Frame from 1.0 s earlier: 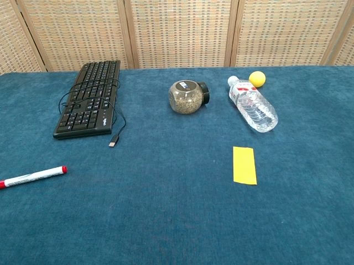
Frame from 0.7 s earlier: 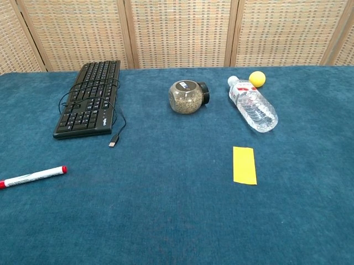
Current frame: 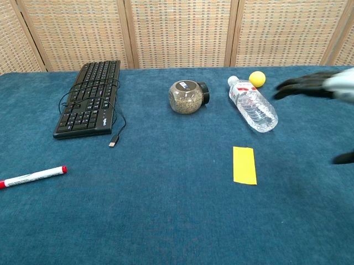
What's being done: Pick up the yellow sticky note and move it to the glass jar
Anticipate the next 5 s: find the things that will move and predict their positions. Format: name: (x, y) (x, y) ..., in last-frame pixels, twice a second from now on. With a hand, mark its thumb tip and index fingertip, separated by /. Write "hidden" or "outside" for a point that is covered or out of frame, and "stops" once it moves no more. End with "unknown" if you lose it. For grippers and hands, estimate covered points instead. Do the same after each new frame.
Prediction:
five-fingered robot hand: (334, 161)/(274, 98) (263, 176)/(217, 133) (253, 186)/(211, 144) (247, 189)/(207, 147) (250, 178)/(214, 139) (243, 149)/(214, 117) (246, 178)/(218, 146) (247, 186)/(221, 156) (245, 182)/(225, 160) (243, 177)/(238, 170) (239, 169)/(238, 165)

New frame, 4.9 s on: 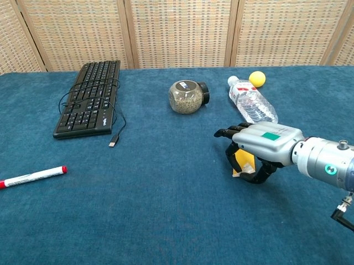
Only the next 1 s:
yellow sticky note: (244, 162) (240, 151) (208, 124)
five-fingered robot hand: (241, 174)/(239, 171) (234, 147)/(232, 142) (209, 114)/(206, 109)

